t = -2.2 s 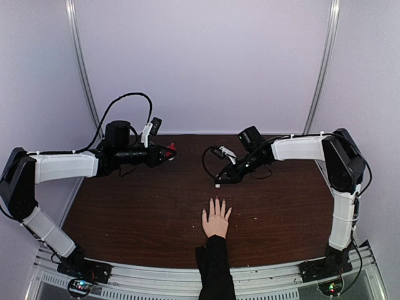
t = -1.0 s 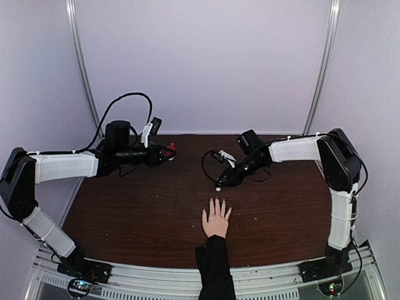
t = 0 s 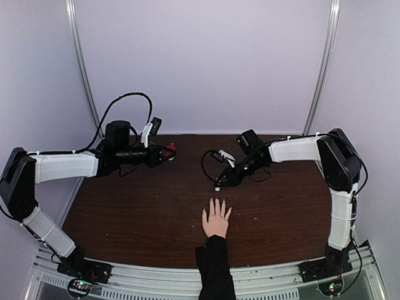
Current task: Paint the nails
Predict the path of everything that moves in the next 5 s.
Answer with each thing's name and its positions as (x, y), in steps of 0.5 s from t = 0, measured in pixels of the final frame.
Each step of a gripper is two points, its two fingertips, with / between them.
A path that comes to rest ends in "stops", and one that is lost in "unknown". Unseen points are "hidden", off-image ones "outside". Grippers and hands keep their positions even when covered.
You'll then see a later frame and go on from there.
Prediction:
red nail polish bottle: (170, 151) (170, 151) (170, 151) (170, 151) (170, 151) (170, 151) (175, 155) (186, 171) (189, 184) (187, 187) (186, 187)
polish brush with white cap: (217, 188) (217, 188) (217, 188) (217, 189) (217, 188) (217, 180) (218, 158) (216, 145) (214, 147) (201, 163) (197, 166)
robot's left gripper: (173, 152)/(175, 153) (173, 152)/(175, 153) (173, 152)/(175, 153) (173, 152)/(175, 153) (173, 152)/(175, 153) (173, 152)/(175, 154) (178, 152)/(180, 155) (192, 171)/(192, 175) (195, 185)/(192, 191) (194, 189)/(190, 195) (193, 189)/(189, 196)
robot's right gripper: (216, 185)/(217, 184) (216, 185)/(217, 184) (216, 186)/(217, 184) (216, 186)/(217, 185) (215, 186)/(216, 184) (216, 182)/(217, 181) (219, 147)/(220, 146) (217, 146)/(216, 143) (214, 146)/(212, 141) (200, 163)/(197, 158) (195, 166)/(193, 161)

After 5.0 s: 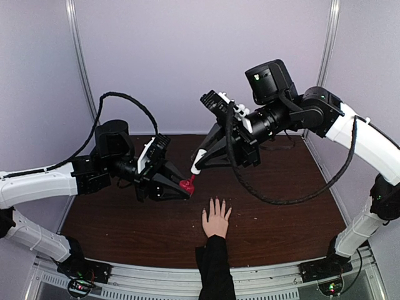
red nail polish bottle: (186, 187) (185, 188) (185, 189) (186, 188) (186, 184) (185, 177) (185, 170) (184, 165) stops
polish brush with white cap: (197, 166) (196, 165) (197, 164) (199, 161) (203, 162) (209, 165) (215, 131) (210, 126) (200, 135) (197, 144) (197, 142)
robot's left gripper: (193, 189)/(189, 196) (192, 189)/(188, 196) (192, 190)/(188, 197) (193, 190)/(189, 197) (192, 181)/(190, 187) (189, 173)/(188, 178) (189, 171)/(189, 176) (186, 162)/(188, 166) (190, 165)/(192, 169) stops
robot's right gripper: (196, 166)/(193, 161) (195, 167)/(192, 162) (195, 165)/(192, 160) (198, 161)/(196, 156) (206, 153)/(205, 149) (210, 169)/(209, 167) (220, 119)/(219, 117) (208, 123)/(209, 121) (199, 131)/(199, 129) (195, 140)/(196, 137) (195, 137)/(196, 135)

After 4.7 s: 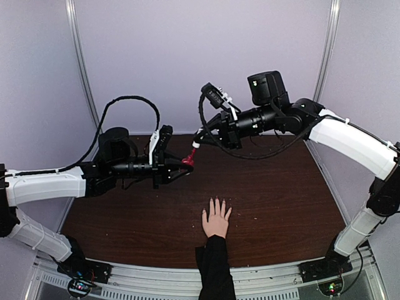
red nail polish bottle: (187, 164) (188, 165) (188, 165) (187, 164) (187, 163) (186, 162) (184, 160) (181, 157) (180, 154) stops
polish brush with white cap: (197, 143) (197, 142) (197, 142) (195, 144) (191, 151) (190, 151) (188, 148) (186, 146) (183, 142) stops
robot's left gripper: (191, 164)/(192, 168) (192, 165)/(193, 170) (192, 164)/(193, 169) (192, 162)/(193, 167) (191, 161)/(192, 166) (189, 159)/(191, 163) (188, 159)/(190, 163) (187, 154)/(189, 158) (184, 150)/(187, 154) stops
robot's right gripper: (195, 139)/(196, 137) (195, 137)/(196, 135) (195, 138)/(196, 136) (193, 141)/(194, 139) (189, 149)/(190, 146) (187, 149)/(187, 147) (186, 149)/(186, 147) (186, 153)/(187, 148) (184, 142)/(191, 135) (180, 134)/(187, 130) (177, 140)/(182, 138)

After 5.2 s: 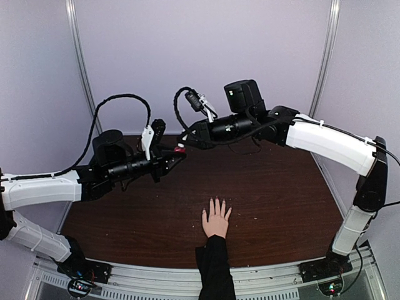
red nail polish bottle: (179, 154) (181, 154) (183, 157) (184, 158) (184, 159) (184, 159) stops
polish brush with white cap: (182, 144) (184, 143) (186, 143) (188, 141) (189, 139) (191, 133) (209, 126) (202, 131) (196, 136) stops
robot's left gripper: (182, 151)/(185, 155) (185, 151)/(187, 156) (188, 155)/(190, 159) (188, 156)/(190, 160) (188, 157)/(190, 162) (189, 158)/(190, 162) (189, 158)/(190, 163) stops
robot's right gripper: (178, 140)/(181, 139) (180, 139)/(182, 138) (184, 139)/(185, 137) (185, 137)/(187, 135) (186, 134)/(188, 132) (189, 129)/(190, 127) (206, 122)/(208, 121) (196, 129)/(198, 128) (194, 131)/(195, 130) (193, 133)/(194, 131) (191, 134)/(193, 133)

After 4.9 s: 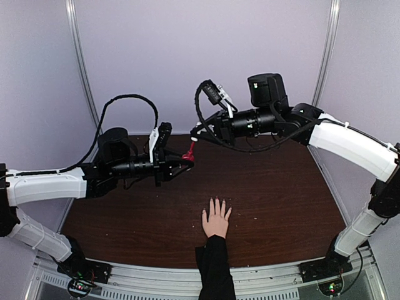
red nail polish bottle: (187, 161) (187, 160) (187, 160) (187, 160) (187, 159) (186, 158) (182, 156) (179, 154) stops
polish brush with white cap: (194, 138) (194, 140) (193, 141) (195, 140) (203, 132) (215, 133) (215, 155) (216, 177) (217, 185) stops
robot's left gripper: (191, 159)/(193, 164) (191, 159)/(193, 164) (191, 158)/(193, 163) (191, 158)/(193, 163) (191, 158)/(193, 162) (190, 157)/(192, 161) (182, 152)/(184, 155) stops
robot's right gripper: (192, 134)/(193, 132) (190, 136)/(192, 134) (190, 139)/(192, 137) (190, 138)/(192, 137) (198, 127)/(199, 125) (218, 136)/(219, 135) (214, 172)/(216, 170) (214, 179)/(215, 178) (215, 182)/(216, 181) stops

